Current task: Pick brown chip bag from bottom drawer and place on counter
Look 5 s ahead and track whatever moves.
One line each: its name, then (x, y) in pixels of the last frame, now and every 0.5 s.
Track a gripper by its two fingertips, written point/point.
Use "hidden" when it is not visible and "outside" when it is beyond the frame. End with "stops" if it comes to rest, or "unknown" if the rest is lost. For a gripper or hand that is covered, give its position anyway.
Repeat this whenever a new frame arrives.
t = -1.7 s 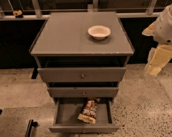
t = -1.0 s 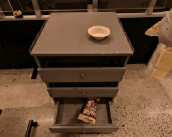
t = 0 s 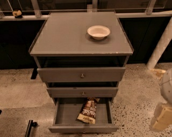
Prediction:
robot gripper: (148, 71)/(152, 129) (144, 87)/(146, 135) (142, 95)/(141, 136) (141, 100)/(137, 136) (139, 102)/(134, 136) (137, 104)/(133, 135) (136, 110)/(132, 136) (133, 116)/(129, 136) (127, 120)/(123, 136) (121, 122)/(117, 136) (114, 120)/(110, 136)

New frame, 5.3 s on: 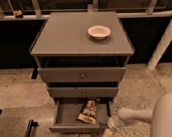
robot gripper: (107, 117)/(103, 136) (108, 118)/(104, 136) (106, 115)/(101, 135) (103, 112)/(97, 131) (98, 106)/(92, 125) (97, 106)/(91, 126) (95, 107)/(90, 128) (94, 105)/(89, 126) (93, 104)/(88, 124) (93, 102)/(88, 123) (95, 102)/(89, 121)

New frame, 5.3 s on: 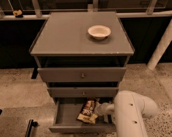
brown chip bag: (89, 111) (89, 110) (88, 110) (89, 110) (89, 110) (89, 110) (90, 110) (91, 111) (93, 111) (95, 112) (96, 115)
robot gripper: (96, 102)/(90, 120) (96, 102)/(90, 120) (94, 103)/(90, 119) (94, 104)/(90, 118) (94, 105)/(90, 117) (94, 105)/(90, 117) (94, 105)/(91, 116) (95, 107)/(92, 117) (97, 109)/(94, 118) (100, 111)/(97, 119) (101, 113)/(99, 122)

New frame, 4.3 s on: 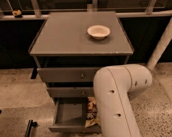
brown chip bag: (94, 112) (96, 114) (98, 117) (100, 119) (102, 116) (102, 111) (101, 106) (102, 102) (103, 98) (102, 94) (101, 91)
robot gripper: (99, 110)/(96, 119) (101, 112)/(98, 121) (103, 115)/(101, 123) (104, 116)/(104, 126) (105, 115)/(105, 125) (105, 111)/(105, 121) (105, 107)/(105, 117) (105, 103)/(105, 114) (106, 100)/(106, 110) (106, 96)/(106, 106) (105, 93)/(106, 103)

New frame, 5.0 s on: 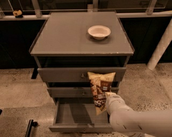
brown chip bag: (101, 91) (102, 87) (103, 83) (102, 76) (95, 65) (89, 54) (86, 44) (78, 29) (62, 18) (49, 16) (45, 24)
robot gripper: (105, 93)/(106, 103) (107, 90)/(107, 100) (108, 86)/(108, 96) (107, 80)/(107, 90) (101, 69)/(101, 79) (96, 58)/(97, 69) (93, 48)/(95, 59) (88, 33)/(89, 43) (72, 18)/(75, 29) (59, 14)/(62, 25) (55, 22)/(58, 32)

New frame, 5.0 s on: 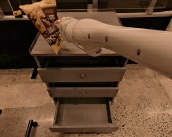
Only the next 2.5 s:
brown chip bag: (45, 24) (48, 26) (52, 28) (54, 29) stops
robot gripper: (55, 22)/(58, 32) (59, 25)/(61, 35) (63, 29)/(63, 39) (65, 31)/(65, 41) (66, 32)/(66, 41) (66, 31)/(66, 44)

